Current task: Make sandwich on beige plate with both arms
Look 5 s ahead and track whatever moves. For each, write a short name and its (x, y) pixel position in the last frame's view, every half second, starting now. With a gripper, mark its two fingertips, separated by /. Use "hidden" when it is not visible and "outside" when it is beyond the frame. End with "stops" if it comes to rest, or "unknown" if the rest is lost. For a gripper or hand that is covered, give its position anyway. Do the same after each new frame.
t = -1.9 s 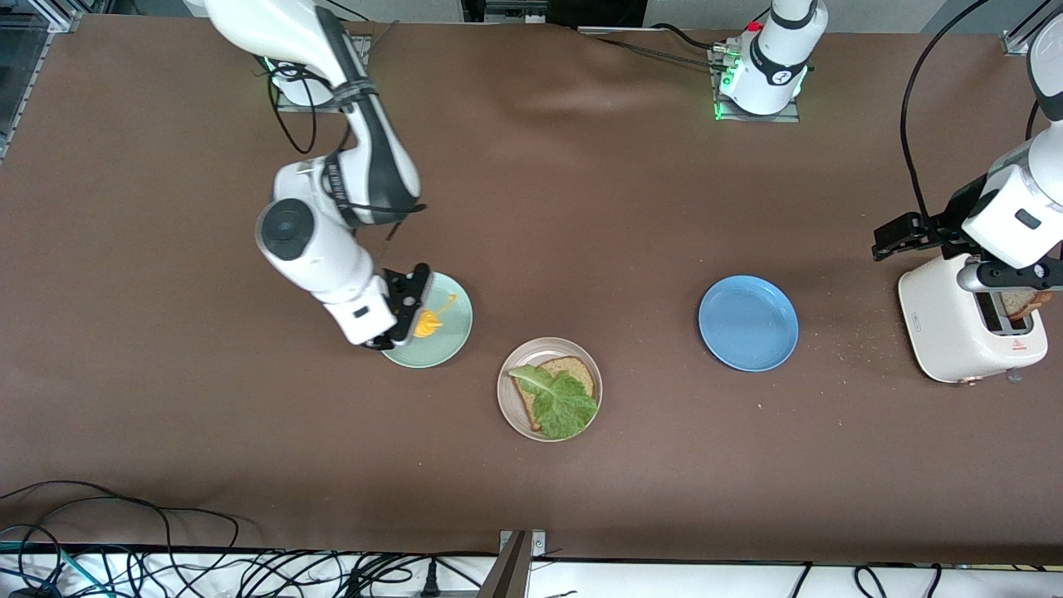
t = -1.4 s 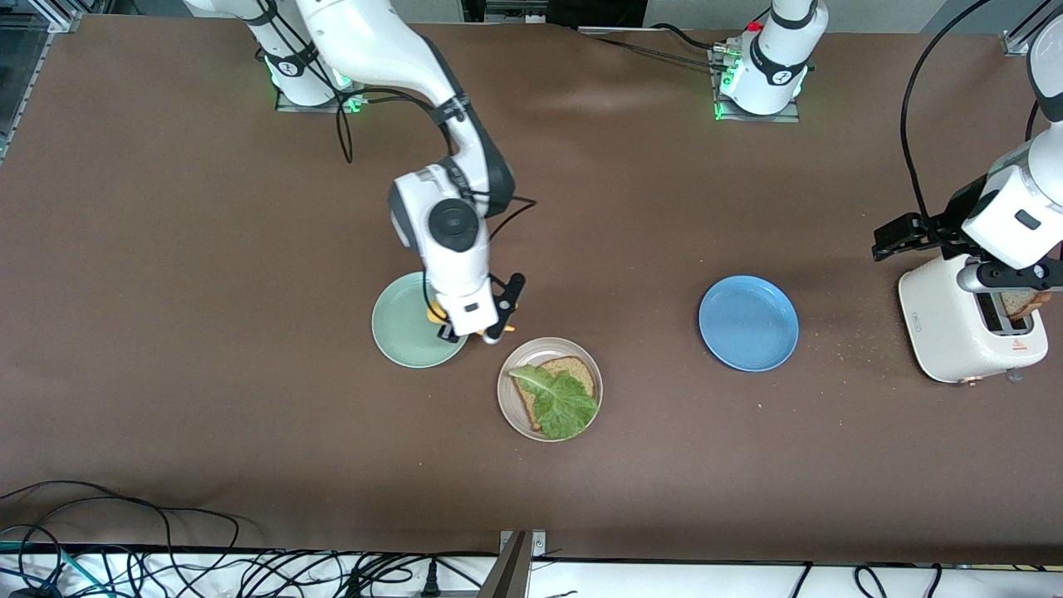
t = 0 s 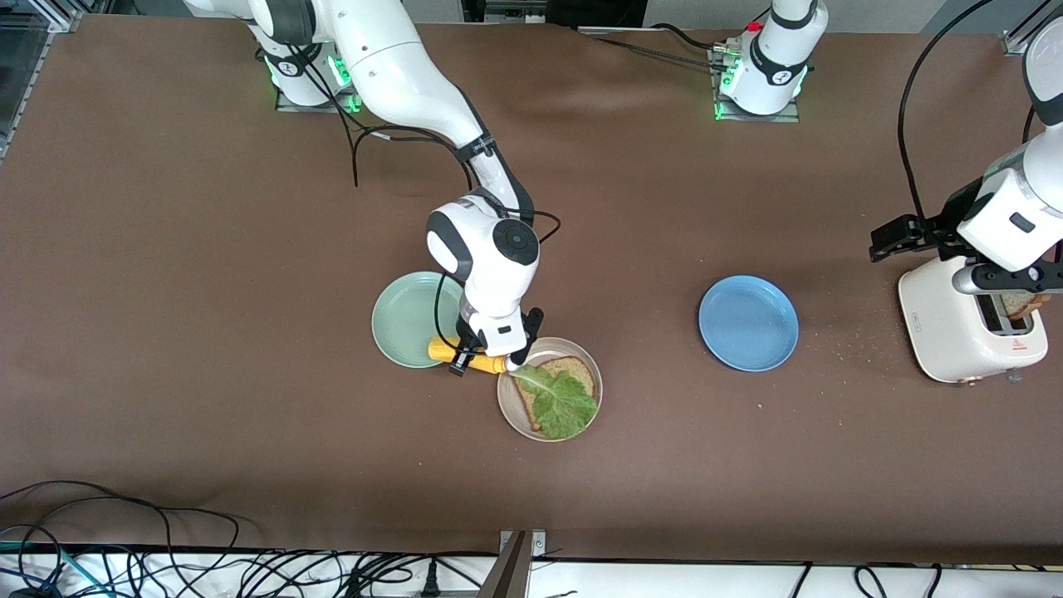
yellow mustard bottle: (468, 357) (466, 354) (437, 347) (333, 332) (214, 305) (206, 286) (233, 272) (246, 267) stops
robot's right gripper: (459, 366)/(462, 360) (457, 364)/(459, 358) (433, 360)/(437, 354) (315, 323)/(322, 316) (208, 299)/(213, 292) (230, 285)/(231, 277) (258, 276)/(258, 268) (267, 274)/(268, 267) (275, 275)/(276, 269) (268, 290)/(271, 257) (228, 290)/(233, 248)

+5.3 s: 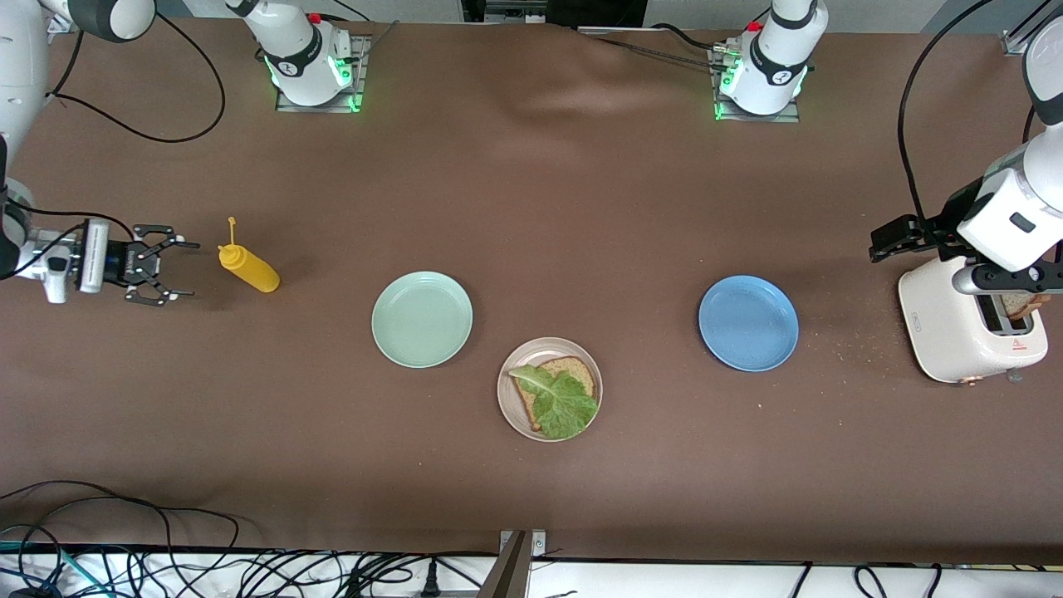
robot's left gripper: (873, 255)/(937, 254) (873, 261)/(936, 259) (881, 266)/(942, 262) (921, 282)/(978, 270) (932, 293)/(986, 276) (985, 284)/(1041, 271) (1023, 269)/outside (1040, 264)/outside (1025, 268)/outside (1014, 270)/outside (1021, 265)/(1054, 259)
robot's right gripper: (195, 290)/(200, 247) (147, 293)/(150, 245) (141, 281)/(160, 241) (143, 265)/(177, 242) (134, 242)/(181, 234) (126, 232)/(189, 229) (112, 228)/(173, 226) (95, 226)/(157, 226) (48, 207)/(113, 211) (56, 208)/(120, 211) (61, 192)/(124, 196)

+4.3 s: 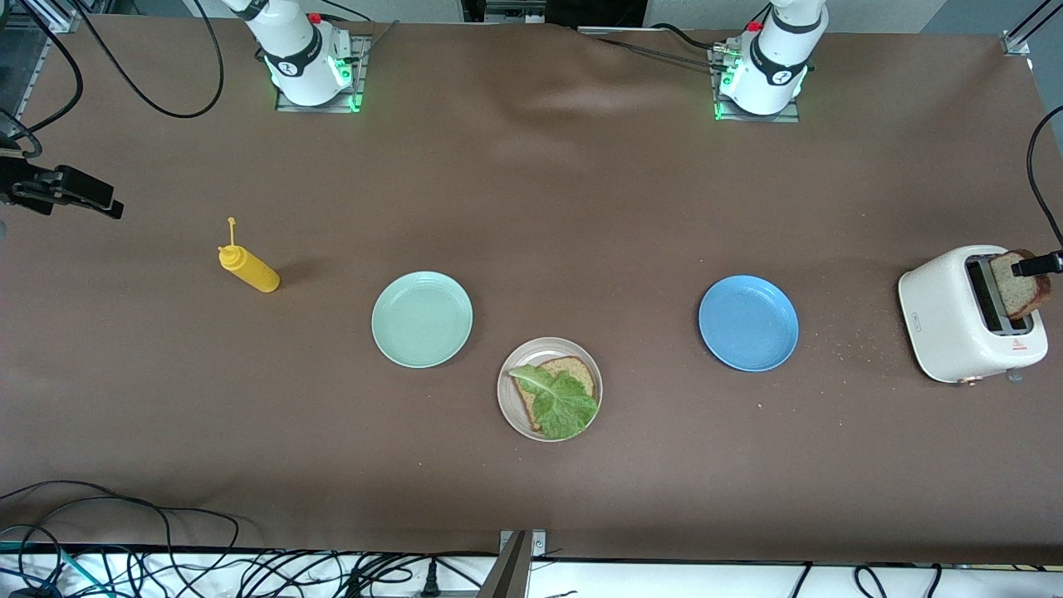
toasted bread slice: (1018, 286) (1020, 285) (1022, 284) (1014, 291) (1002, 302) (961, 317) (809, 348) (720, 374) (645, 398) (597, 400) (558, 402)
robot's left gripper: (1017, 270)/outside (1014, 268)/(1061, 260) (1029, 265)/(1038, 263) (1040, 265)/(1045, 264) outside (991, 289)/(995, 288) (828, 321)/(830, 321) (752, 349)/(752, 349) (662, 372)/(662, 372) (616, 376)/(617, 376) (577, 377)/(578, 376)
robot's right gripper: (53, 209)/(117, 213) (62, 194)/(125, 197) (61, 189)/(123, 193) (62, 189)/(125, 193) (64, 186)/(126, 190) (66, 187)/(129, 190) stops

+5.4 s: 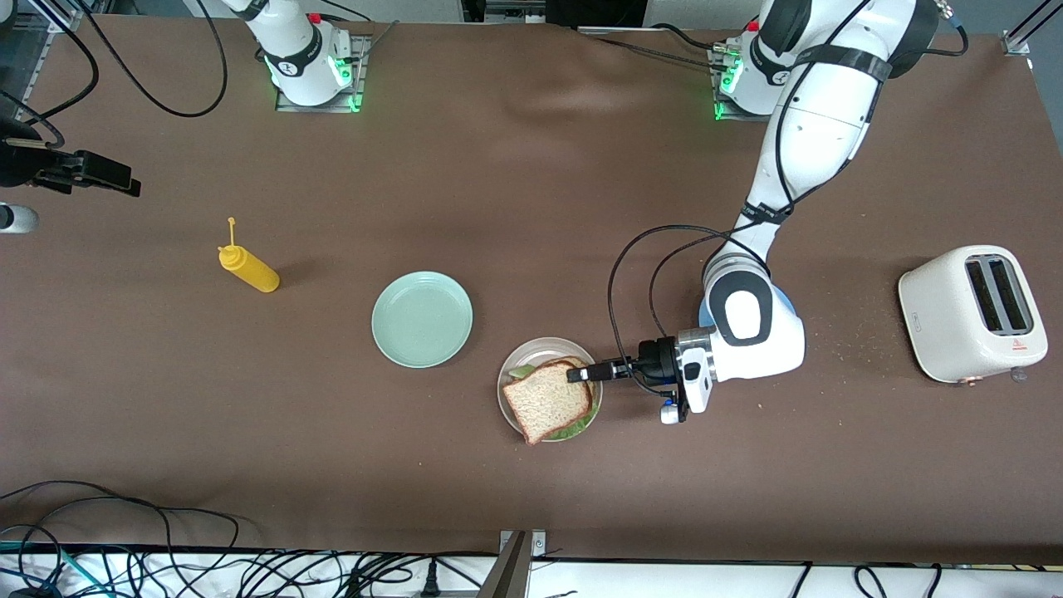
robot's left gripper: (566, 376)/(567, 375) (567, 372)/(568, 372) (570, 379)/(578, 377) (575, 381)/(590, 377) (599, 390)/(620, 382) (649, 403)/(677, 391) (744, 397)/(788, 392) (805, 379)/(856, 375) (845, 337)/(901, 332) (871, 320)/(928, 308) (950, 280)/(1007, 263)

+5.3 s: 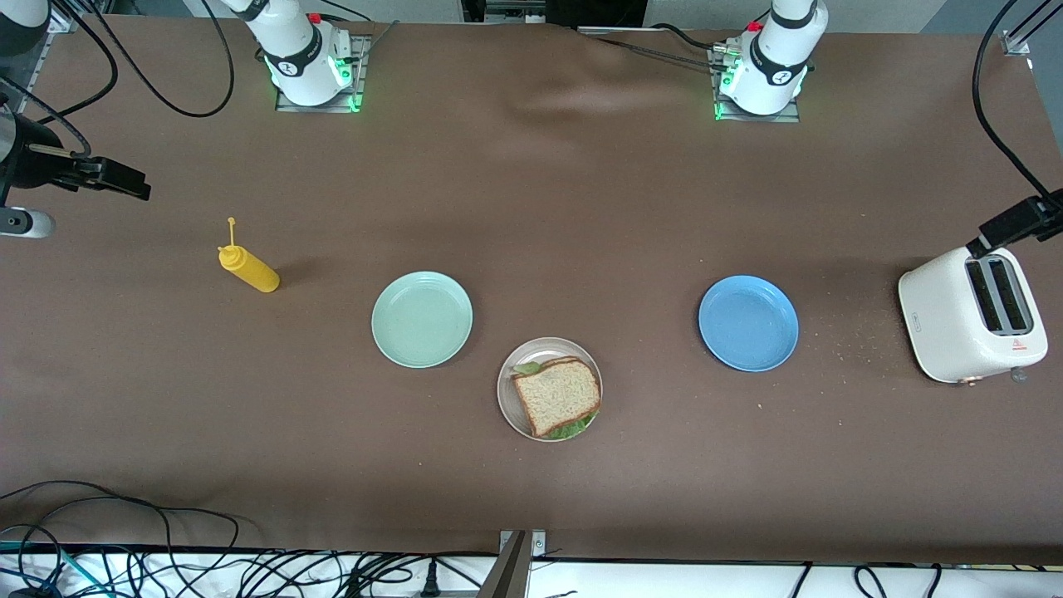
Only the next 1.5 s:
robot's left gripper: (971, 249)/(1031, 234) (933, 230)/(992, 218) (935, 224)/(997, 211) (925, 224)/(989, 212)

